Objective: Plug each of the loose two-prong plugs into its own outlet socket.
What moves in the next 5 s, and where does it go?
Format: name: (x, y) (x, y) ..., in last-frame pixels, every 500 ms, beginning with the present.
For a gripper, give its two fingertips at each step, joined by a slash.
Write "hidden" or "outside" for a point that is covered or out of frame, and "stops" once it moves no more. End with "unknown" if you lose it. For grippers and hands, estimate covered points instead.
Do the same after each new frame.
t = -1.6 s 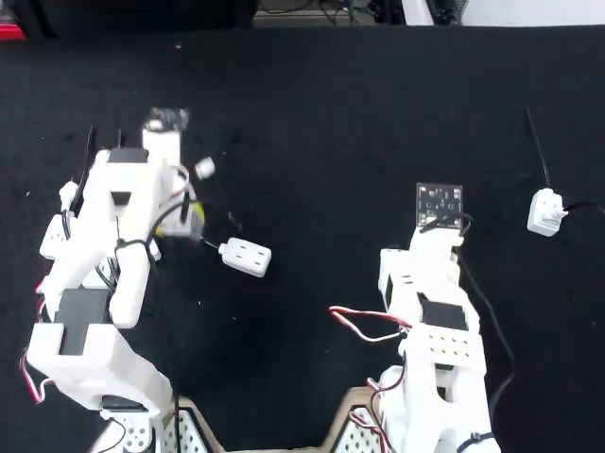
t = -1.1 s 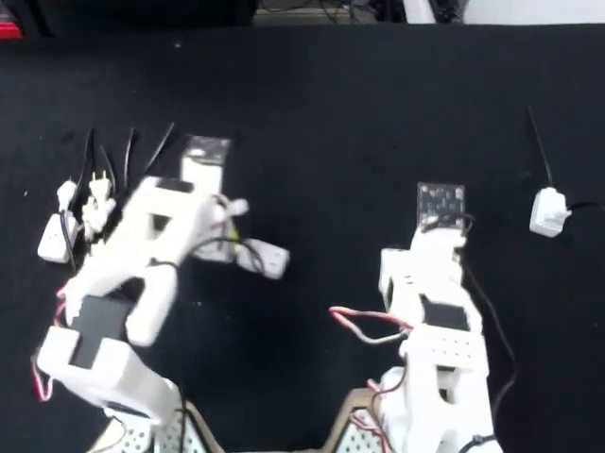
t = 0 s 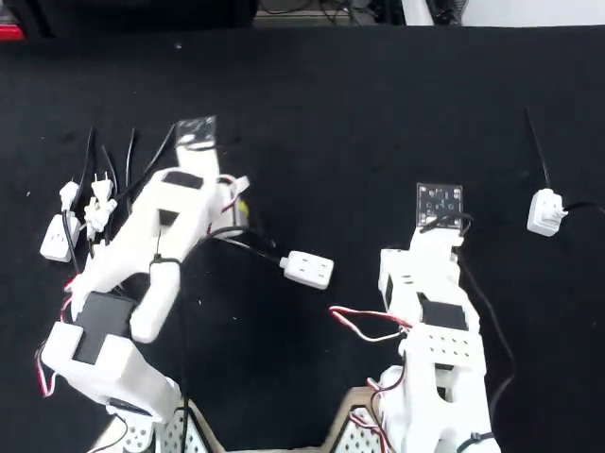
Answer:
white outlet socket with black cord: (307, 270) (302, 271) (298, 272) (295, 269) (296, 258) (296, 248) stops
left gripper: (245, 225)/(233, 238) (229, 230)/(219, 241) (214, 236)/(206, 244) (202, 239)/(196, 247) (198, 239)/(190, 247) (193, 240)/(185, 248) (182, 227)/(172, 235) (123, 202)/(110, 211) (78, 192)/(62, 200) (71, 190)/(53, 199) (85, 191)/(61, 198)
right gripper: (416, 269)/(425, 269) (374, 278)/(386, 269) (332, 287)/(347, 269) (307, 288)/(323, 264) (307, 276)/(322, 252) (308, 263)/(321, 240) (326, 261)/(345, 241) (340, 260)/(360, 247) stops

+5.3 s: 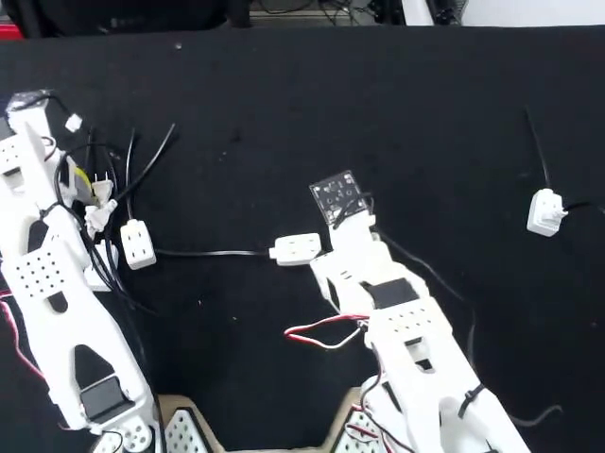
white two-prong plug with black cord: hidden (61, 196) (43, 197) (25, 207) (19, 213) hidden hidden hidden hidden hidden hidden
left gripper: (94, 195)/(64, 198) (68, 189)/(60, 195) (49, 194)/(41, 199) (26, 202)/(18, 208) (18, 208)/(9, 215) (25, 205)/(11, 215) (35, 201)/(15, 215) (37, 201)/(20, 212) (17, 195)/(8, 202) outside outside

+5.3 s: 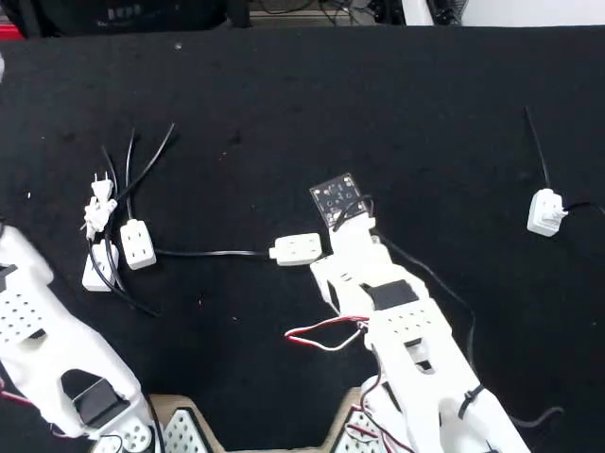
white two-prong plug with black cord: hidden (50, 109) (135, 156) (264, 229) (332, 265) (346, 272) (344, 272) (344, 272) (342, 279) (373, 255) (400, 246)
left gripper: outside (60, 90)/(52, 97) (149, 137)/(142, 144) (277, 210)/(269, 217) (341, 233)/(316, 246) (291, 222)/(258, 238) (236, 222)/(206, 234) (230, 225)/(199, 236) stops
right gripper: (343, 264)/(362, 253) (369, 260)/(390, 254) (389, 258)/(410, 255) (402, 257)/(423, 256) (405, 257)/(425, 257) (388, 257)/(411, 254) (363, 266)/(389, 255) (347, 277)/(366, 260) (342, 286)/(354, 272) (377, 262)/(386, 251) (402, 253)/(413, 241)

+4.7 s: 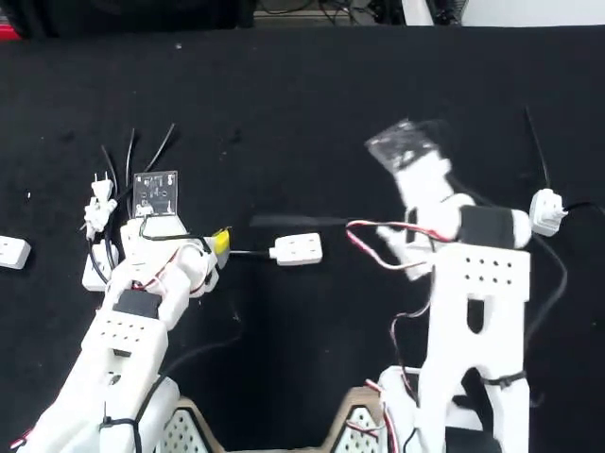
white two-prong plug with black cord: (395, 236) (403, 253) (404, 265) (397, 275) (364, 301) (356, 301) (365, 285) (355, 266) (348, 251) stops
right gripper: (400, 243)/(409, 232) (404, 260)/(415, 247) (403, 269)/(419, 252) (397, 282)/(406, 270) (362, 306)/(372, 294) (354, 306)/(364, 295) (366, 288)/(376, 277) (370, 268)/(381, 260) (370, 253)/(382, 245) (356, 258)/(363, 244) (348, 260)/(352, 242)

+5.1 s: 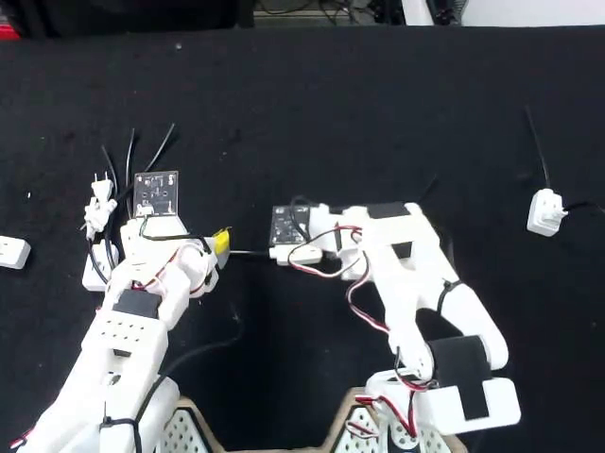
white two-prong plug with black cord: (346, 252) (362, 250) (372, 257) (372, 263) (377, 268) (382, 271) (360, 260) (324, 242) (285, 249) (262, 267) (261, 270)
left gripper: (229, 228)/(199, 238) (229, 228)/(199, 238) (229, 228)/(199, 238) (229, 228)/(199, 238) (229, 228)/(199, 238) (229, 228)/(199, 238) (229, 229)/(199, 238) (229, 229)/(199, 238) (236, 228)/(200, 230) (243, 229)/(205, 220) (246, 225)/(208, 216)
right gripper: (347, 260)/(350, 242) (362, 257)/(369, 242) (372, 263)/(382, 251) (372, 269)/(382, 257) (378, 274)/(387, 261) (381, 278)/(391, 265) (359, 268)/(370, 256) (323, 251)/(334, 240) (283, 259)/(293, 248) (258, 276)/(269, 264) (255, 279)/(267, 267)

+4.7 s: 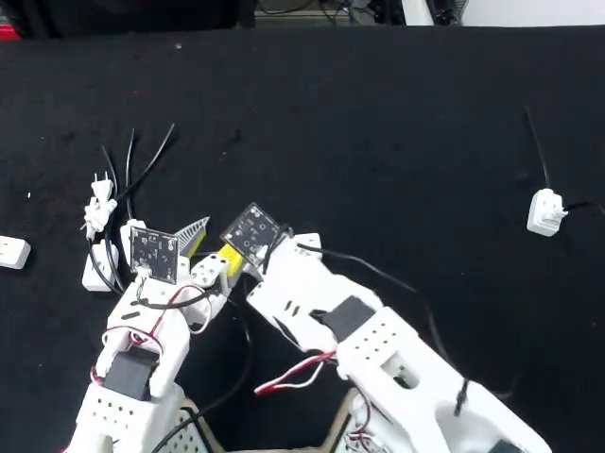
white two-prong plug with black cord: (258, 272) (263, 268) (266, 266) (266, 265) (266, 266) (266, 266) (266, 266) (267, 266) (291, 248) (312, 239) (315, 218)
left gripper: (245, 229)/(209, 217) (247, 223)/(208, 215) (249, 220)/(207, 214) (249, 221)/(207, 216) (249, 223)/(207, 218) (249, 224)/(207, 218) (249, 224)/(207, 218) (253, 226)/(213, 221) (223, 217)/(182, 220) (208, 212)/(168, 219) (219, 215)/(178, 220)
right gripper: (253, 281)/(265, 269) (257, 277)/(269, 265) (259, 274)/(271, 262) (258, 274)/(270, 262) (258, 274)/(270, 262) (257, 274)/(272, 262) (257, 274)/(272, 261) (258, 273)/(272, 261) (283, 254)/(297, 243) (305, 245)/(317, 235) (311, 225)/(322, 215)

